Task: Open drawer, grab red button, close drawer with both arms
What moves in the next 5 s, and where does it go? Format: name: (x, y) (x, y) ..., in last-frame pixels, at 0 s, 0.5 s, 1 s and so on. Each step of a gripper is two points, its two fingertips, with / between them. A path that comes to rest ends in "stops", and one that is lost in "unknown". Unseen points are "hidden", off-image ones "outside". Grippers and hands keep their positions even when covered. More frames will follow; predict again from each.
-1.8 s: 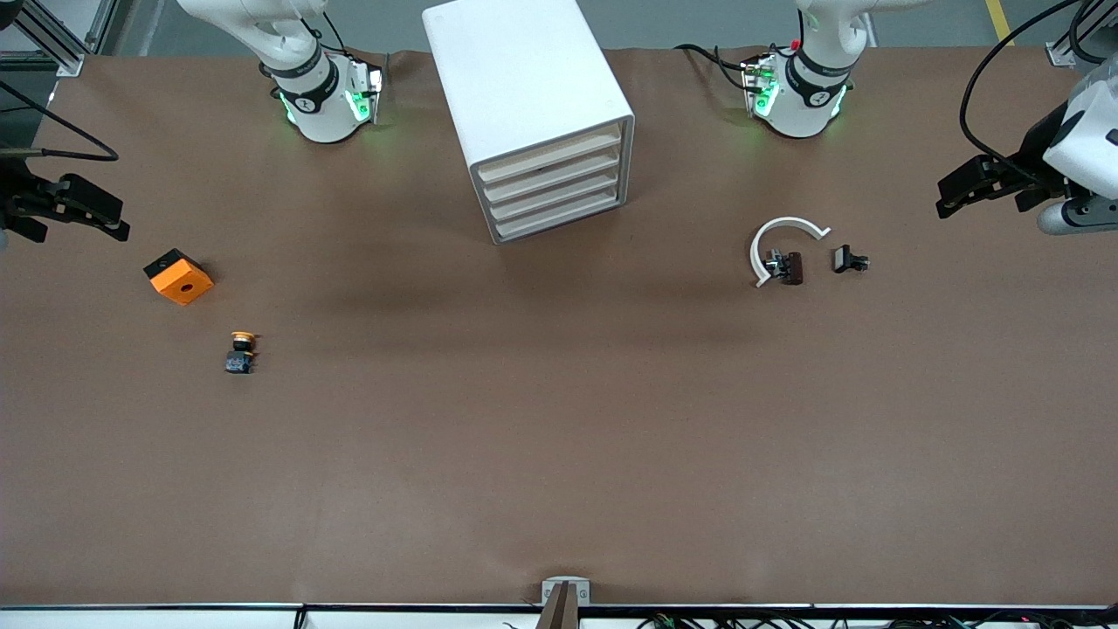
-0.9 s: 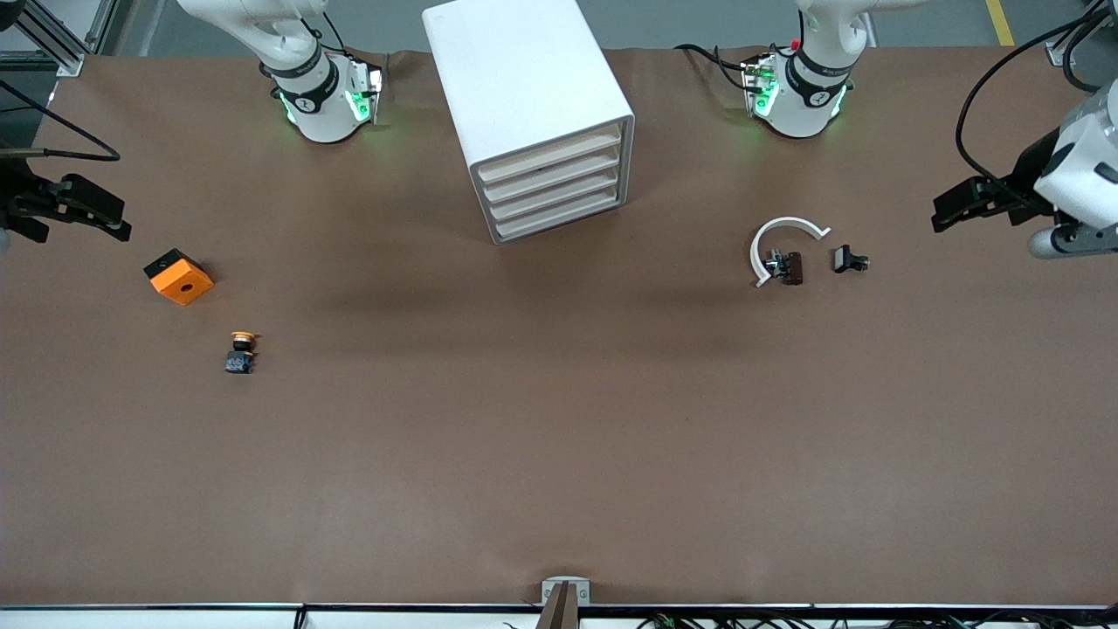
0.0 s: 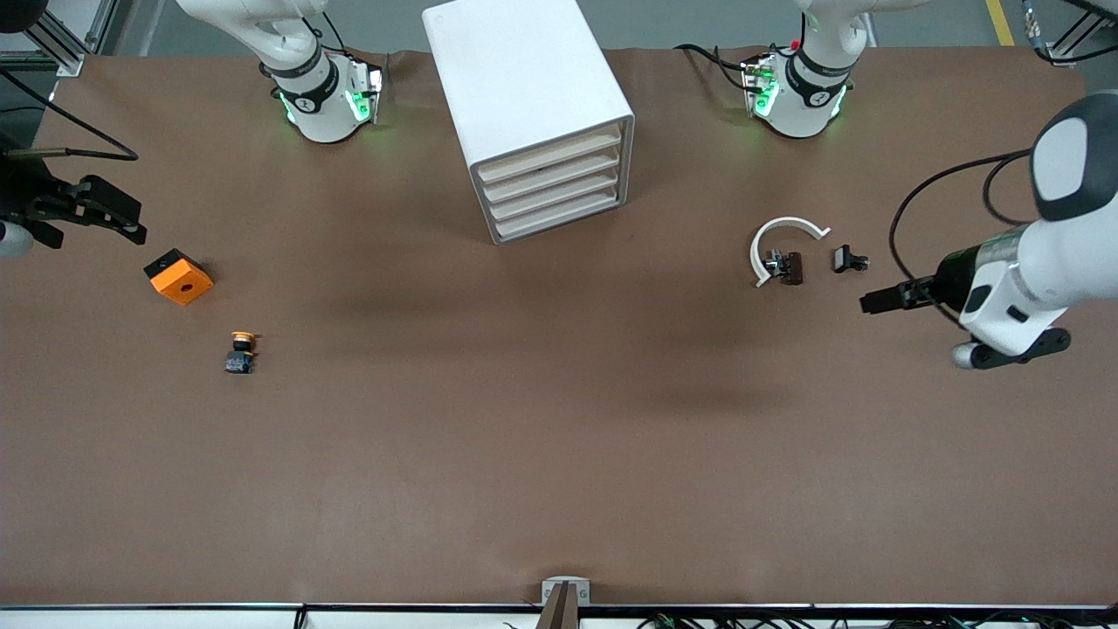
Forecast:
robot's left gripper: (862, 307)/(916, 295) (792, 340)/(840, 327) (701, 357)/(744, 336) (643, 342)/(672, 306) (615, 306)/(624, 260) (594, 251)/(597, 208) (581, 234)/(578, 198) (579, 221)/(575, 193) (576, 200)/(574, 176) (562, 177)/(561, 158) (561, 172)/(560, 160)
robot's right gripper: (65, 241)/(142, 238) (70, 244)/(147, 240) (70, 245)/(146, 240) (66, 245)/(143, 241) (66, 245)/(143, 241) (96, 249)/(173, 242) (133, 261)/(208, 249) (177, 269)/(249, 254) (252, 277)/(319, 261) (360, 256)/(423, 257) (414, 232)/(471, 250)

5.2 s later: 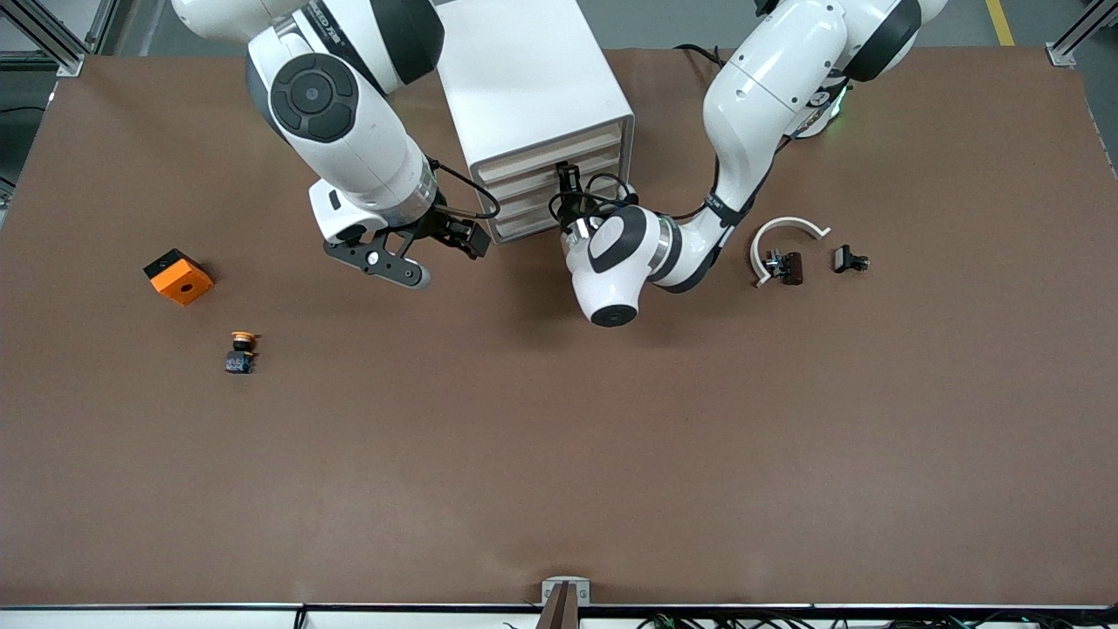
white drawer: (528, 108) (539, 137) (551, 170) (562, 203) (567, 217) stops
red push button: hidden hidden (568, 201) (579, 231) (584, 245) (585, 248) (585, 248) (585, 248) (585, 248) (572, 249) (492, 249)
robot's left gripper: (561, 168)/(560, 162) (566, 188)/(566, 183) (579, 226)/(578, 220) (589, 258)/(589, 250) (601, 289)/(602, 261) (619, 324)/(626, 275) (671, 355)/(690, 306) (698, 377)/(730, 337) (693, 380)/(731, 345) (685, 371)/(730, 339) (639, 364)/(684, 338)
robot's right gripper: (418, 232)/(474, 252) (444, 221)/(499, 242) (468, 217)/(519, 242) (521, 197)/(567, 224) (555, 198)/(595, 227) (552, 213)/(589, 244) (555, 231)/(587, 266) (553, 243)/(587, 275) (567, 255)/(582, 269) (561, 256)/(577, 271) (473, 252)/(495, 263)

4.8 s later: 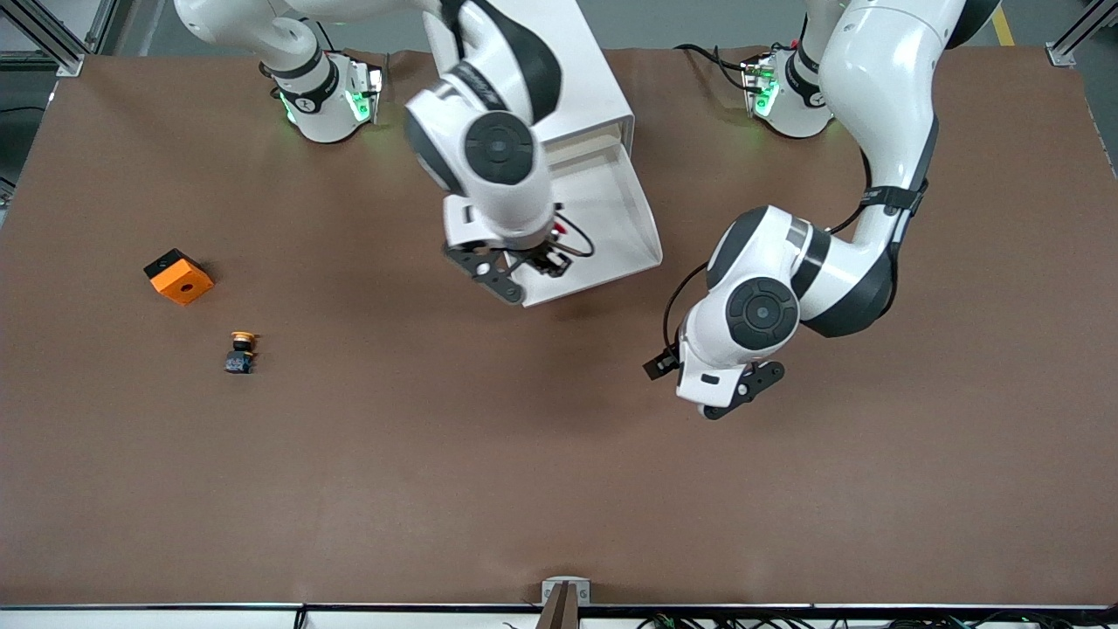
white drawer: (568, 220) (568, 220) (567, 219) (555, 186) (541, 149) (531, 118) (529, 112) stops
red push button: (552, 250) (400, 247) (267, 279) (254, 333) (274, 347) (288, 352) stops
robot's left gripper: (659, 364)/(704, 336) (609, 344)/(654, 323) (570, 304)/(615, 290) (548, 276)/(593, 264) (531, 239)/(575, 228) (515, 214)/(558, 202) (513, 215)/(556, 201) (510, 207)/(553, 195) (528, 253)/(571, 235) (626, 342)/(670, 316) (749, 388)/(795, 365)
robot's right gripper: (525, 254)/(544, 267) (379, 259)/(405, 265) (258, 298)/(283, 298) (243, 350)/(265, 348) (264, 364)/(285, 363) (278, 369)/(298, 368) (278, 370)/(297, 370) (267, 370)/(303, 368) (239, 343)/(288, 341) (208, 307)/(262, 305) (157, 264)/(217, 262)

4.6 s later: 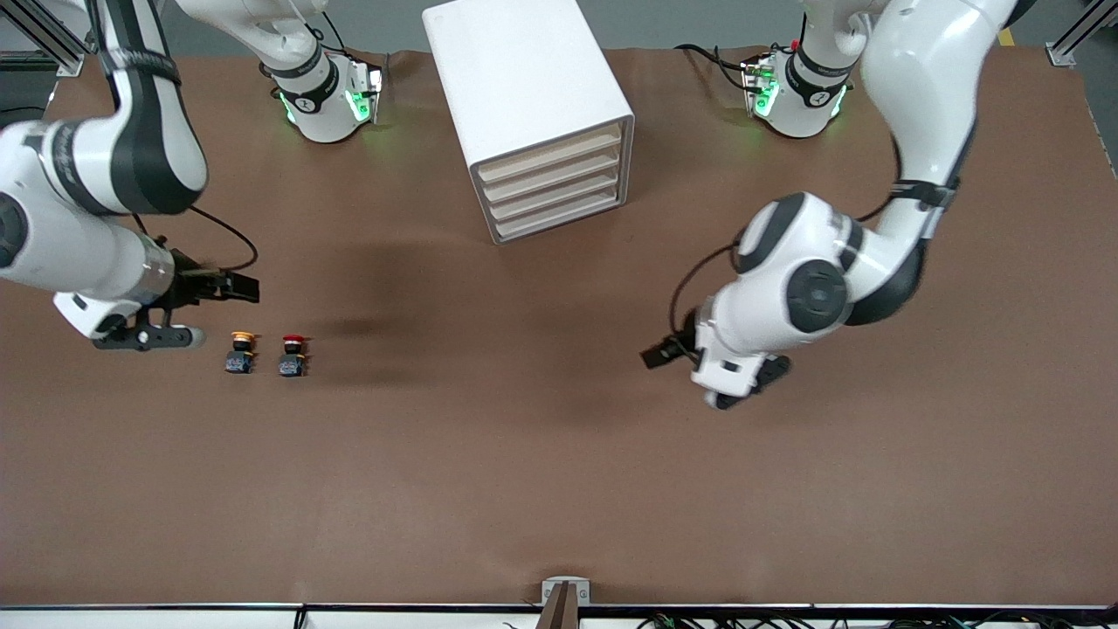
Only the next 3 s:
robot's left gripper: (649, 355)/(693, 330) (769, 389)/(816, 365) (871, 354)/(930, 330) (940, 285)/(1011, 268) (943, 213)/(1015, 204) (936, 187)/(1009, 178) (933, 199)/(1005, 191)
robot's right gripper: (199, 299)/(254, 297) (145, 260)/(206, 257) (84, 249)/(152, 244) (48, 246)/(122, 240) (48, 247)/(123, 240) (37, 245)/(114, 239) (36, 245)/(112, 239)

